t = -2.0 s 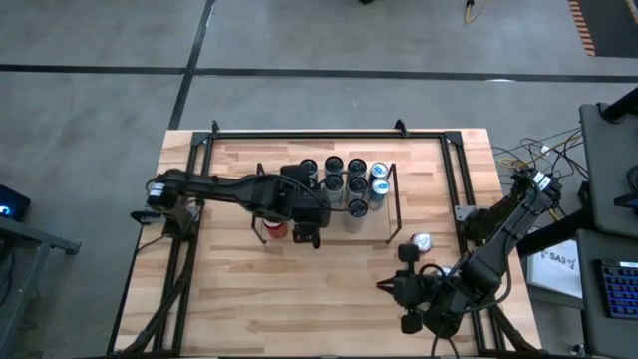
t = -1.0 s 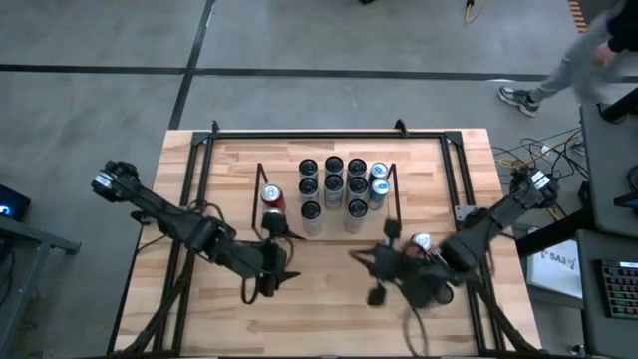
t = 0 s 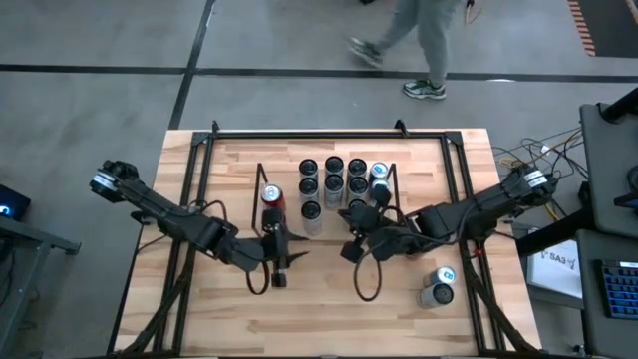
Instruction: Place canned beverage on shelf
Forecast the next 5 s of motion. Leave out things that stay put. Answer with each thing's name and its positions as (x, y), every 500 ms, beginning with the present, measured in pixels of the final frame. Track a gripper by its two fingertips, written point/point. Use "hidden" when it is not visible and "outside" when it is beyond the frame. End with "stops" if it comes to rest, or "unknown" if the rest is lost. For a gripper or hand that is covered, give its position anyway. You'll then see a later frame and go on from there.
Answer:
robot's left gripper: (309, 240)/(310, 250) (306, 233)/(306, 233) (308, 232)/(308, 232) (308, 228)/(308, 228) (307, 227)/(307, 227) (306, 226)/(306, 226) (306, 224)/(306, 224) (305, 224)/(305, 224) (305, 211)/(305, 211) stops
robot's right gripper: (338, 212)/(338, 212) (327, 202)/(327, 202) (321, 200)/(321, 200) (319, 201)/(319, 201) (318, 209)/(318, 209) (318, 204)/(318, 204) (314, 212)/(314, 212) (314, 214)/(314, 214) (317, 210)/(317, 210) stops

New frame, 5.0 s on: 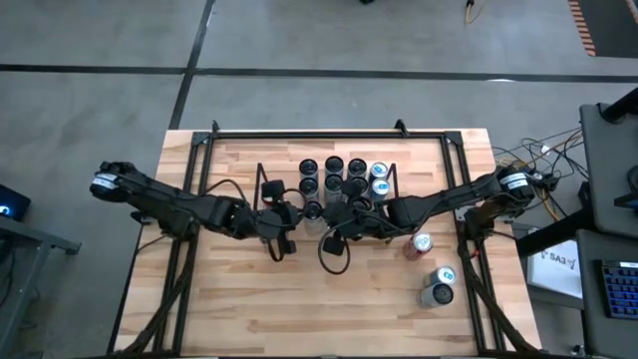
robot's left gripper: (307, 211)/(307, 211) (308, 215)/(308, 215) (308, 215)/(308, 215) (298, 206)/(298, 206) (298, 206)/(298, 206) (298, 208)/(298, 208) (292, 227)/(292, 227) (276, 218)/(276, 218) stops
robot's right gripper: (319, 212)/(319, 212) (319, 211)/(319, 211) (317, 209)/(317, 209) (322, 204)/(322, 204) (320, 207)/(320, 207) (321, 205)/(321, 205) (325, 222)/(325, 222) (369, 251)/(369, 251) (427, 238)/(427, 238) (422, 239)/(425, 238) (414, 242)/(434, 231)

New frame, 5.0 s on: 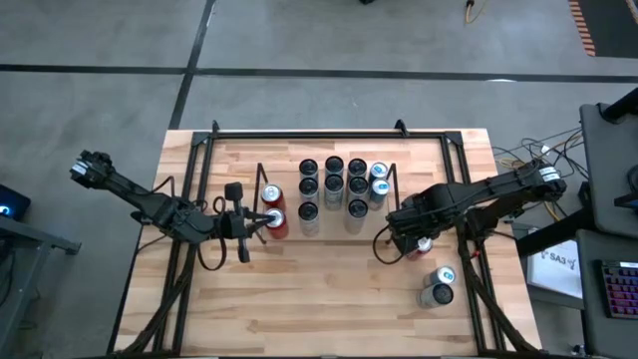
robot's left gripper: (276, 218)/(276, 218) (276, 217)/(276, 217) (283, 215)/(283, 215) (288, 207)/(288, 207) (288, 198)/(288, 198) (277, 197)/(277, 197) (271, 196)/(271, 196) (268, 191)/(268, 191) (260, 185)/(260, 185) stops
robot's right gripper: (414, 242)/(434, 231) (412, 237)/(434, 224) (389, 217)/(404, 203) (351, 184)/(351, 183) (336, 155)/(336, 155) (351, 161)/(351, 161) (349, 165)/(349, 165) (356, 164)/(356, 164) (353, 169)/(353, 169) (355, 169)/(355, 169) (361, 169)/(361, 169)

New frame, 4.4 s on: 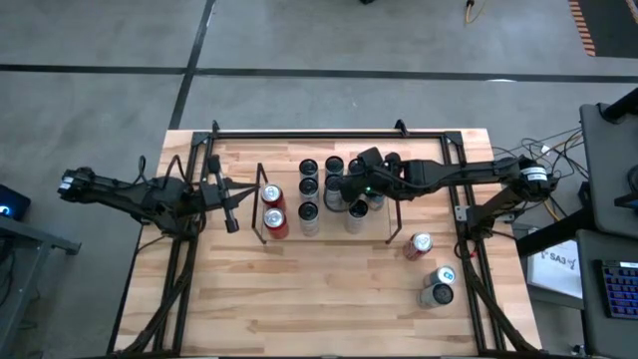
robot's right gripper: (355, 170)/(355, 170) (359, 169)/(359, 169) (355, 172)/(355, 172) (352, 184)/(353, 184) (355, 185)/(355, 185) (348, 197)/(348, 197) (356, 208)/(356, 208) (356, 207)/(356, 207) (355, 184)/(355, 184) stops

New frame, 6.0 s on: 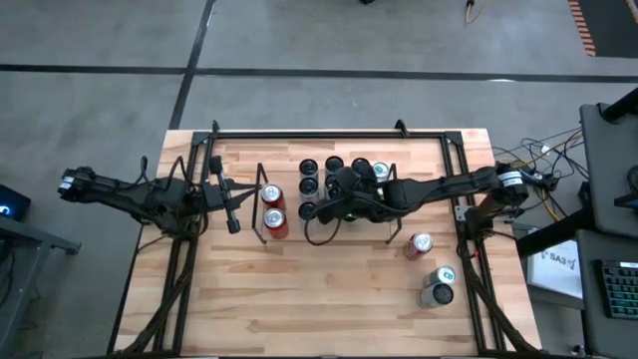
tall silver can with black lid: (334, 191) (333, 191) (333, 192) (332, 192) (334, 196) (335, 200) (336, 205) stops
robot's left gripper: (262, 186)/(262, 186) (262, 186)/(262, 186) (262, 186)/(262, 186) (262, 186)/(262, 186) (263, 186)/(263, 186) (262, 186)/(262, 186) (263, 186)/(263, 186) (263, 186)/(263, 186) (263, 186)/(263, 186) (280, 208)/(280, 208) (327, 231)/(327, 231)
robot's right gripper: (328, 182)/(328, 182) (324, 189)/(324, 189) (324, 187)/(324, 187) (325, 178)/(325, 178) (330, 187)/(330, 187) (330, 196)/(330, 196) (337, 205)/(337, 205) (336, 212)/(336, 212) (336, 211)/(337, 211) (336, 204)/(336, 204) (344, 189)/(344, 189)

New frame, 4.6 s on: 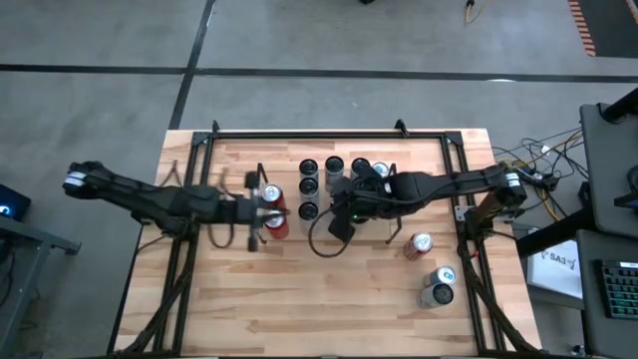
robot's left gripper: (290, 212)/(290, 212) (333, 231)/(333, 231) (338, 226)/(338, 226) (338, 226)/(338, 226) (336, 220)/(336, 220) (334, 220)/(334, 220) (337, 229)/(337, 229) (335, 220)/(335, 220) (334, 219)/(334, 219) (337, 232)/(337, 232) (334, 219)/(334, 219)
robot's right gripper: (337, 201)/(337, 201) (345, 189)/(345, 189) (342, 193)/(342, 193) (339, 194)/(339, 194) (341, 197)/(341, 197) (341, 198)/(341, 198) (341, 192)/(341, 192) (340, 200)/(340, 200) (341, 203)/(341, 203) (340, 193)/(340, 193) (340, 199)/(340, 199)

